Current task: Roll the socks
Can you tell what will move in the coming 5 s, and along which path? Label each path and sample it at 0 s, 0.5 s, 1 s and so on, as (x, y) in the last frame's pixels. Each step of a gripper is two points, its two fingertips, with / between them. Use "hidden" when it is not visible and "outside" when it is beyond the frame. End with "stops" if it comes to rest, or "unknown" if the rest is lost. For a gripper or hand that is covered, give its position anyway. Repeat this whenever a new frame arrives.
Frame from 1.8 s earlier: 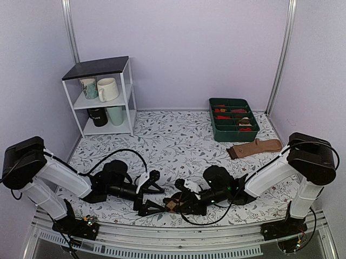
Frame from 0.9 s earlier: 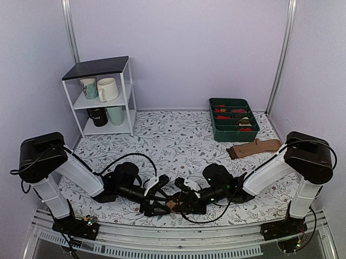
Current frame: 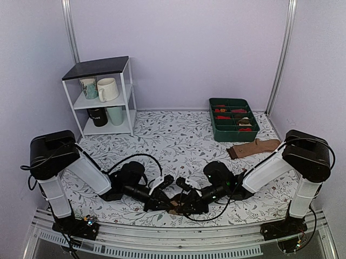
rolled brown argyle sock: (178, 206) (183, 205) (184, 208) (184, 209) (184, 209) (184, 210) (184, 209) (184, 210) (183, 209) (184, 198) (184, 193)
robot's left gripper: (174, 208)/(174, 209) (178, 207)/(178, 208) (179, 209)/(179, 209) (179, 209)/(179, 209) (179, 210)/(179, 210) (179, 210)/(179, 210) (179, 210)/(179, 210) (179, 210)/(179, 210) (178, 210)/(178, 210) (180, 197)/(180, 197) (178, 195)/(178, 195)
robot's right gripper: (180, 212)/(181, 209) (185, 207)/(188, 200) (191, 205)/(194, 194) (183, 218)/(186, 205) (184, 219)/(188, 206) (183, 216)/(187, 203) (192, 190)/(200, 181) (191, 207)/(198, 200) (191, 205)/(191, 205) (185, 185)/(185, 185) (188, 175)/(193, 170)

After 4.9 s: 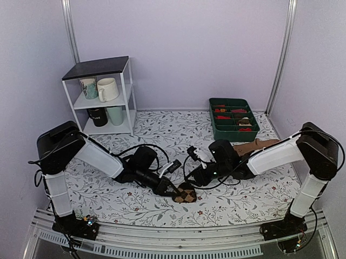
robot's left gripper: (178, 195)/(178, 195) (178, 195)/(178, 195) (178, 195)/(178, 195) (178, 194)/(178, 195) (178, 194)/(178, 194) (178, 194)/(178, 194) (178, 194)/(178, 194) (178, 194)/(178, 194) (178, 194)/(178, 194) (178, 194)/(178, 194) (173, 188)/(176, 191)
robot's right gripper: (186, 179)/(191, 174) (191, 199)/(193, 188) (185, 204)/(187, 193) (183, 203)/(186, 192) (186, 201)/(191, 189) (191, 200)/(195, 188) (189, 205)/(193, 193) (187, 194)/(191, 181) (184, 201)/(187, 191) (184, 201)/(187, 192) (179, 196)/(181, 194)

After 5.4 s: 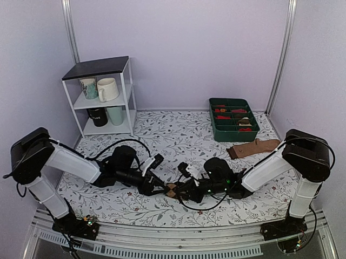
robot's left gripper: (164, 184)/(168, 190) (164, 183)/(165, 195) (168, 187)/(169, 199) (170, 187)/(172, 196) (173, 191)/(173, 192) (176, 190)/(176, 191) (179, 191)/(179, 191) (179, 191)/(179, 192) (179, 192)/(179, 192) (179, 192)/(179, 192) (178, 189)/(179, 191)
robot's right gripper: (178, 195)/(180, 193) (177, 195)/(178, 193) (177, 195)/(178, 194) (177, 194)/(178, 193) (178, 193)/(179, 192) (181, 187)/(187, 181) (184, 183)/(192, 173) (186, 193)/(193, 184) (185, 193)/(193, 185) (183, 195)/(188, 190) (184, 192)/(185, 192)

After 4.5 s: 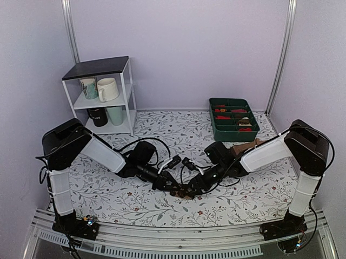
rolled brown argyle sock: (183, 191) (182, 191) (187, 182) (208, 140) (226, 106) (228, 113) (230, 120) (226, 124) (208, 131) (198, 125) (198, 125)
green divided organizer bin: (234, 120) (234, 120) (234, 120) (234, 120) (234, 120) (234, 120) (234, 120) (233, 120) (220, 126) (212, 131) (211, 131)
robot's left gripper: (179, 192)/(179, 192) (178, 189)/(179, 191) (161, 178)/(168, 189) (148, 146)/(160, 157) (138, 115)/(152, 120) (138, 109)/(147, 111) (140, 109)/(149, 112) (139, 109)/(148, 113) (133, 110)/(143, 115) (132, 111)/(142, 116) (133, 113)/(143, 118)
robot's right gripper: (183, 195)/(188, 190) (184, 192)/(185, 192) (191, 184)/(192, 184) (222, 127)/(223, 127) (231, 108)/(232, 107) (232, 112)/(233, 111) (233, 118)/(234, 117) (230, 124)/(230, 123) (206, 137)/(206, 135) (199, 132)/(199, 131) (201, 122)/(201, 121)

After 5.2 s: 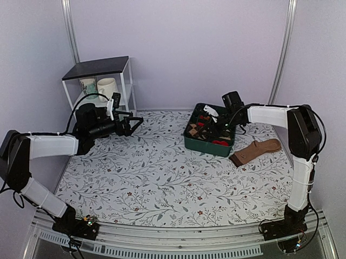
green divided organizer bin: (211, 131) (211, 131) (211, 131) (212, 131) (218, 133) stops
robot's left gripper: (133, 114)/(143, 119) (133, 115)/(143, 120) (133, 116)/(143, 122) (133, 118)/(143, 123) (132, 117)/(142, 123) (131, 117)/(142, 123) (129, 117)/(141, 122) (131, 112)/(142, 118) (131, 116)/(142, 121) (131, 117)/(142, 122) (126, 116)/(139, 118)
robot's right gripper: (200, 132)/(201, 131) (200, 138)/(200, 137) (197, 140)/(198, 139) (197, 142)/(199, 140) (193, 137)/(198, 132) (193, 131)/(199, 127) (211, 113)/(221, 111) (239, 128)/(248, 130) (237, 134)/(245, 138) (235, 137)/(241, 141) (239, 131)/(248, 135)

